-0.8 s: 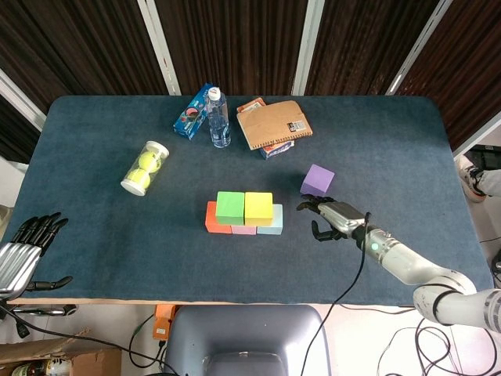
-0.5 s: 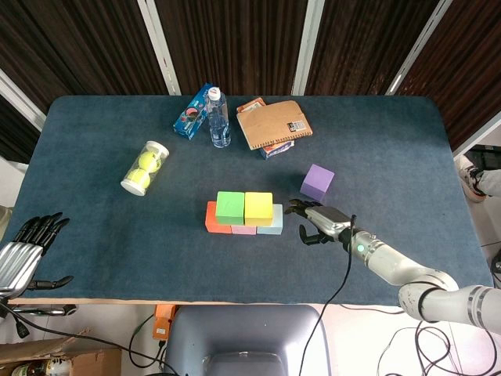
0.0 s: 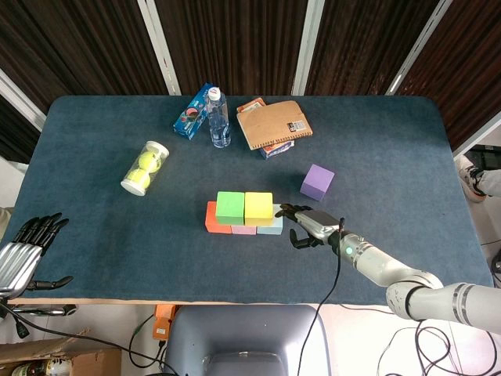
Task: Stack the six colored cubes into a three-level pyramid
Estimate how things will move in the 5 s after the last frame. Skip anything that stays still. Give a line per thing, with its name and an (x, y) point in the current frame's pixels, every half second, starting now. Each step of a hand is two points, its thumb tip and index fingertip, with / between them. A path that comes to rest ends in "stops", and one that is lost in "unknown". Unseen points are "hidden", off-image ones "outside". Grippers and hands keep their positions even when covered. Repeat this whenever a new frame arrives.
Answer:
purple cube: (317, 183) (317, 183) (317, 183) (317, 183) (317, 183) (317, 183) (317, 183) (319, 180) (319, 167) (283, 177) (256, 192)
left robot hand: (73, 277)/(69, 220) (71, 279)/(68, 221) (71, 280)/(68, 222) (67, 280)/(63, 223) (64, 277)/(59, 220) (61, 274)/(56, 218) (60, 273)/(54, 217) (58, 274)/(51, 218) (61, 276)/(54, 219) (63, 279)/(56, 222) (62, 281)/(55, 224)
right robot hand: (292, 230)/(276, 215) (287, 232)/(271, 216) (298, 230)/(282, 214) (330, 209)/(328, 172) (328, 190)/(337, 155) (319, 191)/(330, 158) (315, 191)/(326, 165) (317, 188)/(327, 164) (319, 179)/(325, 149) (286, 190)/(286, 156) (259, 204)/(257, 171)

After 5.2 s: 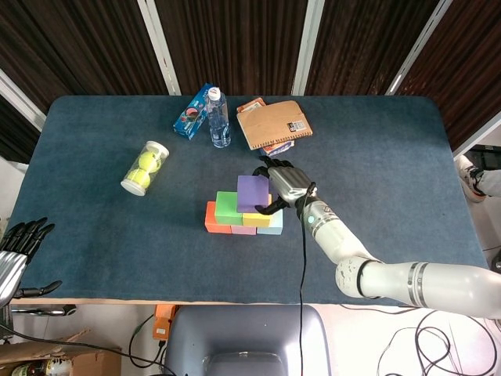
left robot hand: (61, 282)/(54, 225) (58, 283)/(51, 226) (57, 282)/(49, 225) (57, 281)/(48, 224) (55, 281)/(47, 224) (54, 282)/(46, 225) (53, 283)/(45, 225) (52, 283)/(44, 226) (49, 284)/(40, 226) (48, 284)/(38, 226) (43, 287)/(32, 230)
right robot hand: (256, 207)/(254, 174) (254, 211)/(251, 179) (250, 211)/(249, 180) (252, 209)/(248, 177) (253, 209)/(249, 177) (252, 207)/(249, 176) (251, 206)/(249, 176) (253, 206)/(254, 175) (250, 209)/(250, 178) (251, 211)/(251, 173) (273, 216)/(271, 170)

